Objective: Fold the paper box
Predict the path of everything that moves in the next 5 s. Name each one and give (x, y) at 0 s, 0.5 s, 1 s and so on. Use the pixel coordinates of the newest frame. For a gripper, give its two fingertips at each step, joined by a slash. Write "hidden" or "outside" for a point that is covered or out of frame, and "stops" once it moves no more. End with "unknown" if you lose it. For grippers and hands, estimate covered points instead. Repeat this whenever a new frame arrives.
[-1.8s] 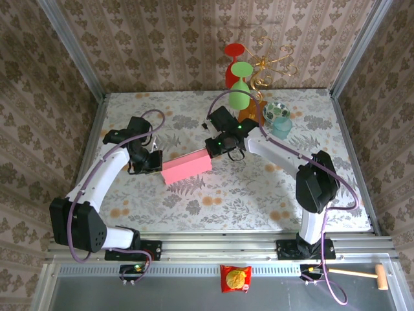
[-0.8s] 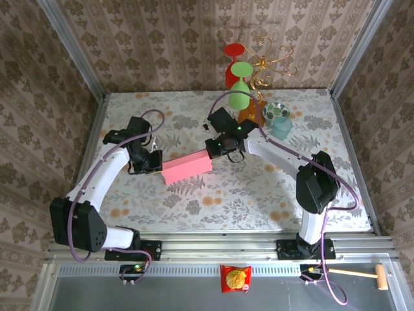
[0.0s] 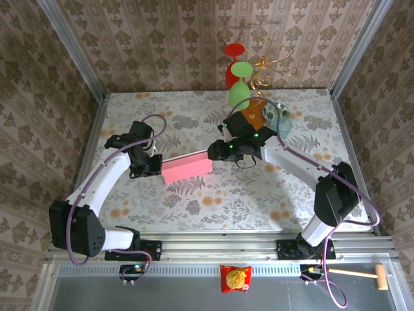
robot's left gripper: (158, 173)/(158, 173) (158, 173)/(158, 173) (158, 173)/(158, 173) (158, 173)/(158, 173) (153, 169)/(161, 165) (153, 172)/(159, 163) (158, 173)/(162, 165) stops
robot's right gripper: (210, 156)/(220, 156) (211, 140)/(218, 152) (207, 148)/(213, 161) (208, 150)/(212, 161) (208, 151)/(211, 160) (208, 151)/(211, 159) (208, 152)/(211, 159) (208, 152)/(211, 158) (209, 152)/(211, 157) (209, 150)/(213, 157) (210, 147)/(216, 156)

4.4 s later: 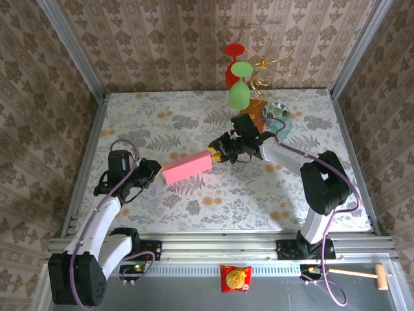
pink paper box: (187, 167) (187, 167) (187, 167) (187, 167) (188, 167) (187, 167) (187, 167) (187, 167) (188, 165) (196, 164) (201, 164)
robot's left gripper: (161, 169)/(162, 167) (161, 168)/(161, 167) (161, 168)/(161, 167) (161, 168)/(161, 167) (161, 168)/(161, 167) (159, 173)/(162, 167) (159, 173)/(161, 168) (163, 174)/(164, 172) (164, 172)/(165, 170) (176, 184)/(180, 180) (121, 172)/(139, 155)
robot's right gripper: (209, 151)/(212, 156) (210, 148)/(216, 157) (212, 150)/(216, 156) (211, 148)/(216, 155) (209, 154)/(212, 157) (209, 153)/(211, 155) (209, 153)/(210, 154) (209, 152)/(210, 154) (211, 151)/(212, 153) (238, 171)/(243, 176) (282, 142)/(305, 151)

